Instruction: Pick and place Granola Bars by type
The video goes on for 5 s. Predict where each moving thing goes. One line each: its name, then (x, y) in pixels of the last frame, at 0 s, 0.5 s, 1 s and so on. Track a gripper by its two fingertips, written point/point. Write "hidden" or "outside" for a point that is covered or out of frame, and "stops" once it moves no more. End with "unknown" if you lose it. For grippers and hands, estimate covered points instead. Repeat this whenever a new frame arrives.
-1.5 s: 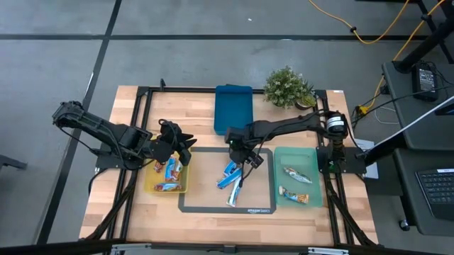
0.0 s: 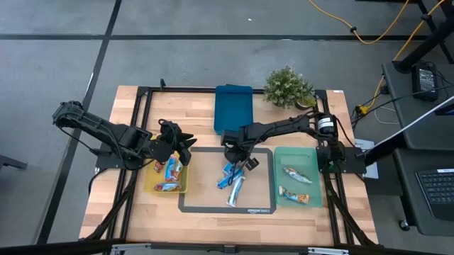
blue granola bar: (233, 163) (239, 144) (242, 127) (240, 103) (238, 91) (237, 98) (236, 110) (236, 116) (236, 118) stops
robot's right gripper: (237, 159)/(236, 158) (237, 141)/(237, 140) (250, 129)/(249, 127) (246, 104)/(246, 101) (244, 83)/(245, 81) (240, 104)/(241, 102) (241, 113)/(241, 111) (241, 117)/(241, 116) (240, 119)/(240, 117) (238, 119)/(239, 114) (242, 126)/(242, 121)

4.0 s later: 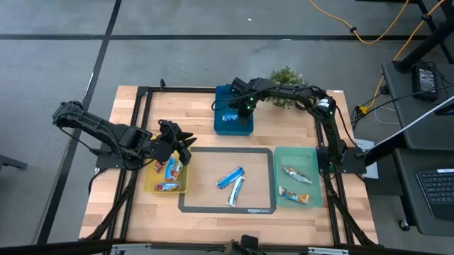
blue granola bar: (231, 178) (231, 178) (231, 178) (231, 178) (231, 178) (231, 178) (231, 178) (231, 178) (231, 178) (230, 174) (238, 153)
robot's right gripper: (240, 119)/(240, 117) (238, 119)/(239, 114) (242, 126)/(242, 121) (260, 146)/(258, 141) (255, 157)/(250, 149) (243, 161)/(237, 151) (233, 170)/(229, 161) (232, 183)/(228, 174) (230, 186)/(226, 177) (229, 181)/(228, 176) (233, 153)/(233, 150)

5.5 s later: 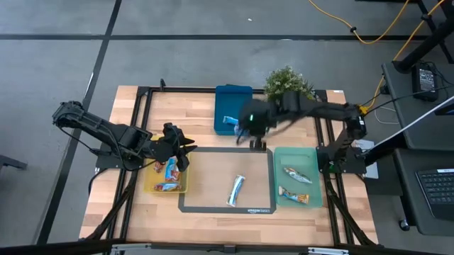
blue granola bar: (248, 127) (260, 89) (244, 88) (240, 96) (237, 103) (233, 111) stops
robot's right gripper: (247, 133)/(248, 130) (256, 93)/(256, 91) (240, 90)/(240, 87) (235, 101)/(236, 99) (232, 110)/(232, 109) (231, 112)/(232, 110) (236, 116)/(237, 111) (242, 116)/(242, 111) (269, 156)/(264, 151) (259, 171)/(254, 166) (247, 178)/(241, 171)

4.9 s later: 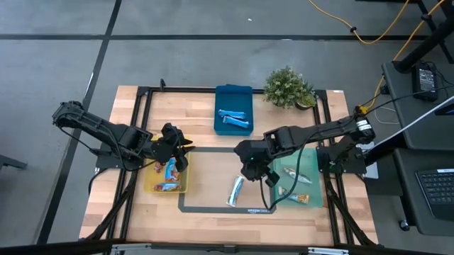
silver and blue granola bar: (236, 191) (236, 191) (236, 191) (236, 188) (236, 185) (240, 179) (253, 168) (265, 157) (288, 155) (294, 167) (294, 174)
robot's right gripper: (249, 177)/(244, 172) (241, 181)/(232, 172) (243, 185)/(235, 176) (242, 187)/(234, 179) (240, 184)/(236, 180) (235, 167)/(233, 164) (238, 162)/(237, 158) (274, 156)/(275, 152) (298, 155)/(299, 151) (304, 168)/(307, 166) (300, 182)/(303, 180)

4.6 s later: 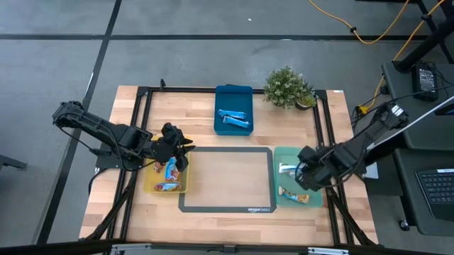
silver and blue granola bar: (294, 169) (294, 175) (293, 181) (292, 185) stops
robot's left gripper: (193, 142)/(195, 146) (193, 142)/(195, 146) (193, 140)/(195, 144) (193, 140)/(195, 144) (195, 140)/(197, 144) (198, 127)/(198, 127) (190, 120)/(190, 120) (188, 131)/(188, 131) (183, 139)/(183, 139) stops
robot's right gripper: (303, 172)/(305, 169) (302, 183)/(304, 181) (302, 186)/(305, 185) (299, 189)/(302, 187) (287, 177)/(290, 170) (293, 108)/(293, 107) (298, 117)/(298, 117) (307, 116)/(307, 116) (308, 116)/(308, 116) (307, 119)/(307, 119) (285, 137)/(285, 137)

